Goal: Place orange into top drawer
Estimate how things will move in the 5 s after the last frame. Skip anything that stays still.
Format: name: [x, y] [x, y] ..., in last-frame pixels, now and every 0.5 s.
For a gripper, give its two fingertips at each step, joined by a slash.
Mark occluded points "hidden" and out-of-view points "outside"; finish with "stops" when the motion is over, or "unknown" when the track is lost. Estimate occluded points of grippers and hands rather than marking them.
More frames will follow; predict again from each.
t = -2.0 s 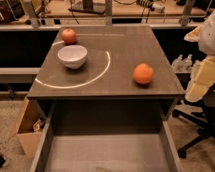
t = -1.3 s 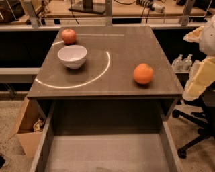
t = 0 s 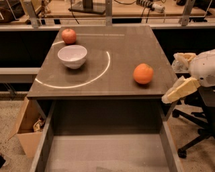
robot gripper: [164, 100]/[175, 55] [157, 97]/[171, 57] [156, 93]/[171, 55] [153, 88]/[170, 53] [150, 85]/[168, 53] [146, 84]/[164, 54] [143, 84]/[161, 54] [140, 85]/[155, 58] [137, 85]/[149, 61] [135, 80]/[145, 63] [134, 79]/[142, 64]

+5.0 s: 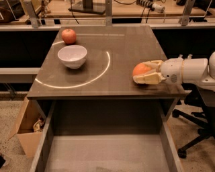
orange: [143, 73] [142, 73] [141, 72] [142, 75] [140, 88] [135, 103] [128, 117] [123, 120] [121, 120] [112, 126] [105, 131]
robot gripper: [134, 79]/[142, 64] [134, 79]/[142, 64] [132, 78]/[140, 62] [132, 83]/[140, 64] [129, 98]/[137, 76] [125, 114]/[132, 91] [120, 129]/[126, 105] [114, 131]/[121, 107] [112, 132]/[119, 109] [105, 137]/[111, 115] [99, 142]/[104, 120]

